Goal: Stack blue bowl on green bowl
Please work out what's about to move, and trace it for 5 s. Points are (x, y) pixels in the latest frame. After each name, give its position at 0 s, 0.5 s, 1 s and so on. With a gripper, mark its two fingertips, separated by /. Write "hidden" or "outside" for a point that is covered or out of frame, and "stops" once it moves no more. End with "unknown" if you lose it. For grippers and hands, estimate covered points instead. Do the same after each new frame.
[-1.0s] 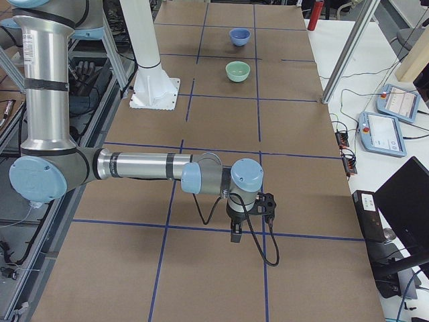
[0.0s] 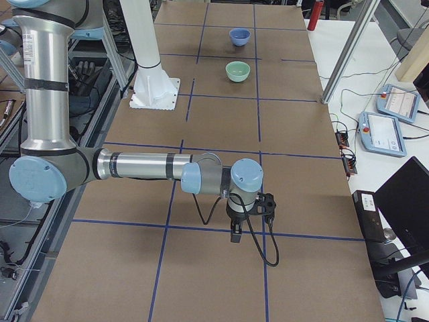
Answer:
blue bowl: (239, 37) (239, 37) (239, 37) (240, 37) (240, 37) (247, 34) (245, 42) (241, 52) (238, 63) (237, 66) (237, 68)
right gripper: outside outside (241, 32)/(240, 29) (240, 32)/(240, 29) (240, 30)/(239, 29) (245, 27)/(244, 25) (243, 35)/(242, 34) (238, 46)/(238, 44) (234, 57)/(234, 55) stops

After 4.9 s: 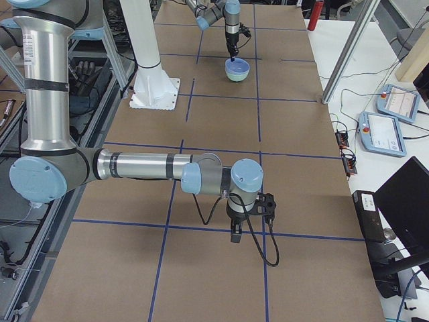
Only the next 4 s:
right gripper: (233, 61)/(234, 58) (236, 51)/(237, 48) (239, 41)/(240, 38) (243, 31)/(243, 28) outside outside outside outside outside

